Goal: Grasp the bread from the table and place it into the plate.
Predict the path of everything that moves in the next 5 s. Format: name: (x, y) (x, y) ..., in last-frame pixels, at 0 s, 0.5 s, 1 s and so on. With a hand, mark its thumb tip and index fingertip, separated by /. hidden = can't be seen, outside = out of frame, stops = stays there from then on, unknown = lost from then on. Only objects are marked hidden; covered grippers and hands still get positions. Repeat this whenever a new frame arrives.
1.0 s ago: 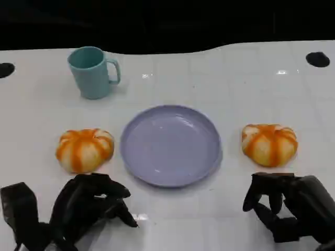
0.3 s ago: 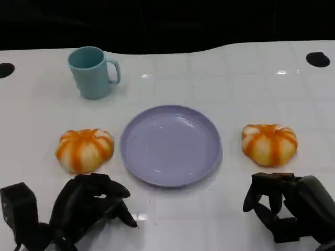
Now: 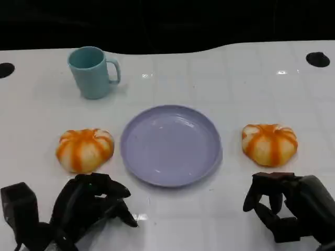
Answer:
orange striped bread roll: (270, 145) (270, 145) (270, 145) (270, 145) (270, 145) (270, 145) (270, 145) (270, 143) (257, 129) (226, 119) (197, 126)
right robot hand: (255, 205)/(244, 210) (255, 186)/(241, 177) (272, 170)/(256, 133) (275, 170)/(256, 115) (272, 169)/(253, 118) (269, 170)/(250, 122) (266, 169)/(250, 127) (263, 163)/(251, 135) (253, 152)/(242, 125) (224, 144)/(209, 117) (198, 150)/(178, 123)

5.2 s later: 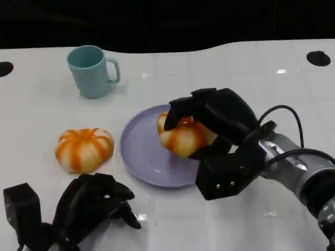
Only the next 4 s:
orange striped bread roll: (187, 133) (181, 138) (172, 147) stops
right robot hand: (189, 156)/(166, 129) (184, 153)/(160, 121) (174, 146)/(153, 97) (193, 154)/(172, 108) (229, 166)/(212, 151) (257, 178)/(244, 188) (257, 190)/(246, 199) (257, 203)/(248, 211) (258, 210)/(249, 219)

